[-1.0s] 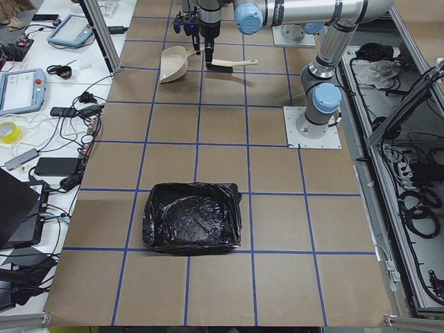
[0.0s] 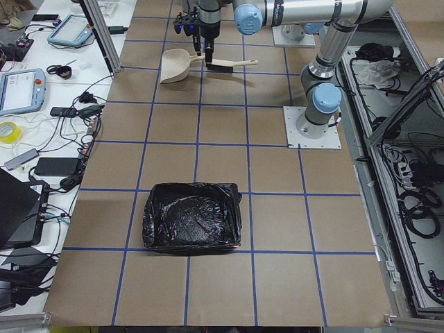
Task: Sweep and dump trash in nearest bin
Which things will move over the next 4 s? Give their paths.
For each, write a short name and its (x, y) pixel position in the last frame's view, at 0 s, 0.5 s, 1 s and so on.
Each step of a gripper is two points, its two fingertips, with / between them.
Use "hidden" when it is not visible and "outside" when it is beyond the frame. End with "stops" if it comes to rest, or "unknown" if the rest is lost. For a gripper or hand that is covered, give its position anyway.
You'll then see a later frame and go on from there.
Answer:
robot's right gripper: (201, 58)/(201, 52) (199, 56)/(200, 48) (194, 40)/(195, 32) (196, 17)/(197, 9) outside outside outside stops

